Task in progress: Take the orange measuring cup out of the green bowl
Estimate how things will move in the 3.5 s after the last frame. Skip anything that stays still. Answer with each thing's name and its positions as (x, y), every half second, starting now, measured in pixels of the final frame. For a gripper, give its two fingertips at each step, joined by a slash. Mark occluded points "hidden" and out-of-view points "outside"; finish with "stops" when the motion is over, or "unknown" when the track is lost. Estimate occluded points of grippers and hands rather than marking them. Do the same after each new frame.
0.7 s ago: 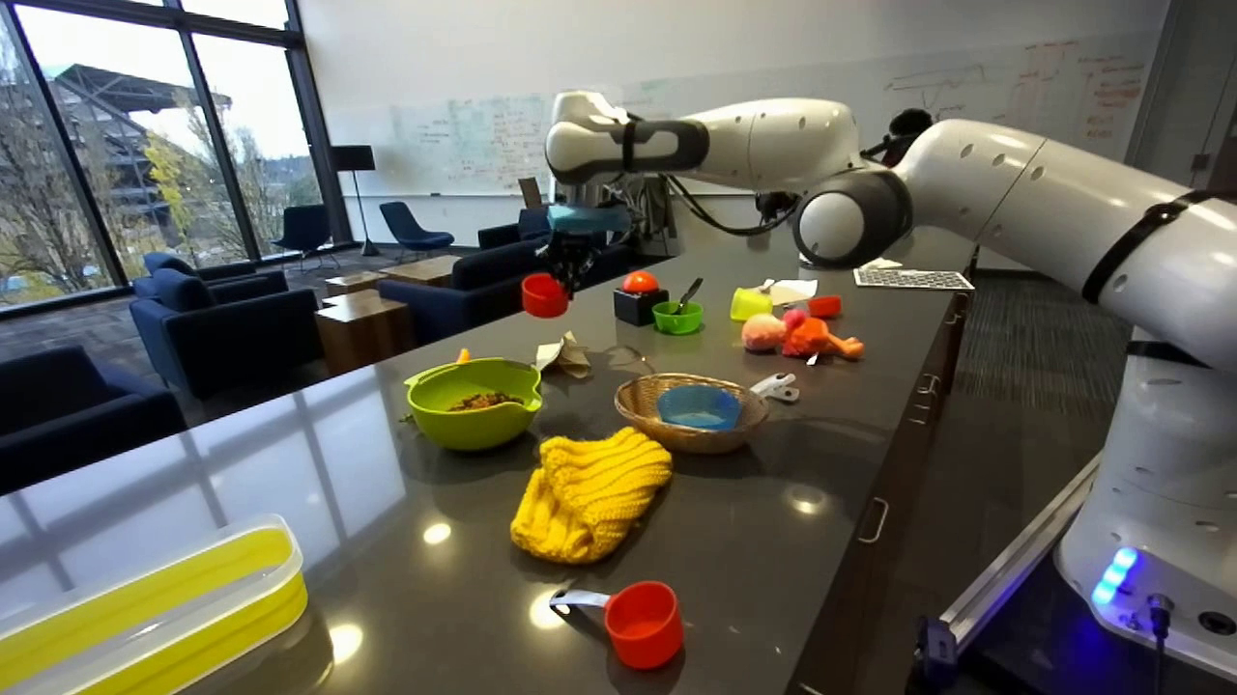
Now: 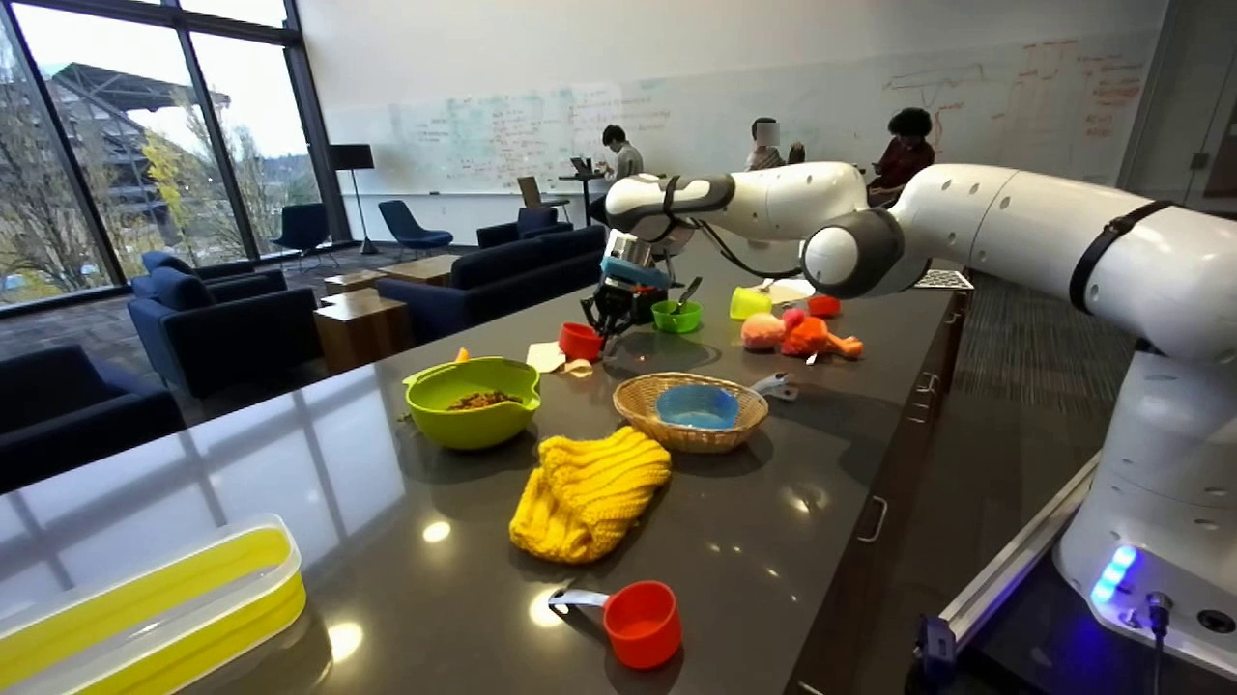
gripper: (601, 352)/(599, 352) (598, 334)/(582, 333) (584, 329)/(546, 340) (567, 316)/(532, 341) (555, 318)/(520, 345) (525, 303)/(481, 330) (538, 305)/(489, 322) (575, 329)/(527, 344)

